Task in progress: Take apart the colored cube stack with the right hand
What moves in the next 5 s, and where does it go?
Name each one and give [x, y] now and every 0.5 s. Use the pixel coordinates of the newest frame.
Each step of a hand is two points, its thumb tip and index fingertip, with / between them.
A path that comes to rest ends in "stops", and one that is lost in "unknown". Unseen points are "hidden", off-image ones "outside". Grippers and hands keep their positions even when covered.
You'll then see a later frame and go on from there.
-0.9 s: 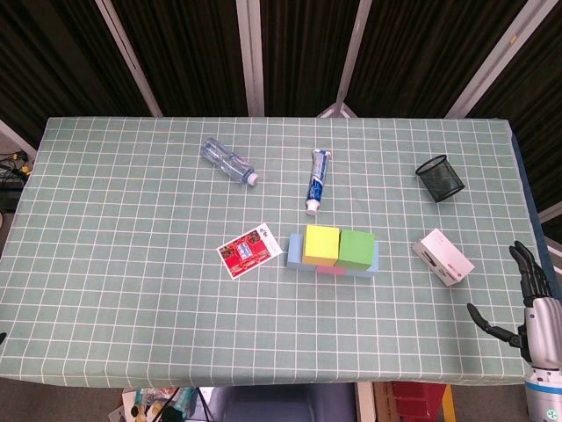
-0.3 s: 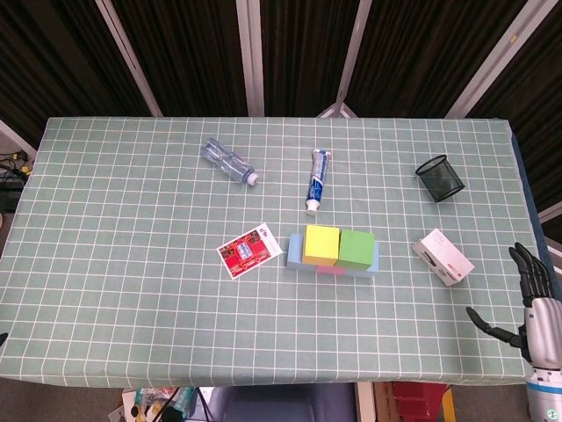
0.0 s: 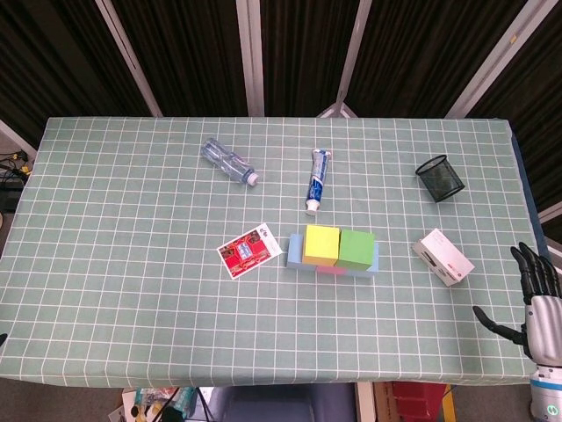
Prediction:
green cube: [355, 250] [355, 250] [355, 250] [355, 250] [354, 250] [352, 252] [364, 239] [378, 210] [389, 178] [394, 164] [394, 164]
light blue cube: [362, 258] [362, 258] [362, 258] [362, 258] [361, 259] [358, 260] [372, 247] [413, 212] [422, 205] [415, 250] [417, 289]
right robot hand: [475, 308]/[513, 249] [465, 315]/[491, 254] [408, 321]/[421, 257] [381, 301]/[394, 243] [360, 286]/[373, 232] [353, 280]/[367, 235] [362, 263]/[377, 223] [403, 229]/[422, 190] [411, 221]/[430, 185] [407, 267]/[417, 229] [413, 308]/[415, 267]

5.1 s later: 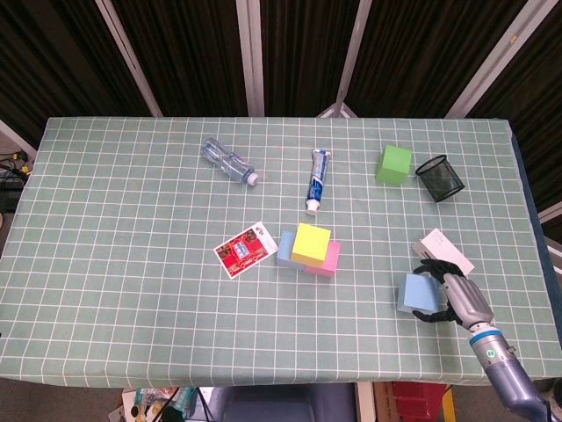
yellow cube: [311, 244] [311, 244] [311, 244] [311, 244] [310, 243] [309, 244] [323, 239] [358, 238] [392, 241] [384, 232] [384, 230]
pink cube: [322, 258] [322, 258] [322, 258] [322, 258] [321, 254] [322, 254] [345, 237] [395, 206] [389, 208] [374, 197] [364, 192]
right robot hand: [414, 312]/[414, 271] [416, 308]/[426, 249] [371, 293]/[384, 233] [337, 280]/[350, 227] [328, 271]/[343, 221] [317, 269]/[330, 232] [339, 255]/[351, 218] [390, 223]/[403, 187] [382, 224]/[395, 189] [364, 213]/[380, 180] [355, 207]/[370, 175]

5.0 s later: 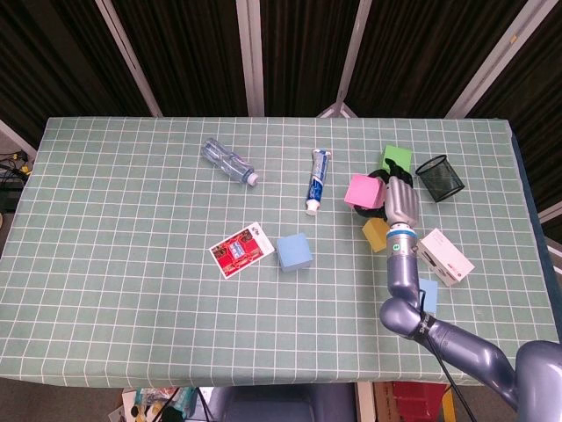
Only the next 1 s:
pink cube: [364, 192] [369, 179] [369, 179]
right robot hand: [355, 207]/[370, 175] [362, 200]/[393, 147] [414, 244]/[449, 186]

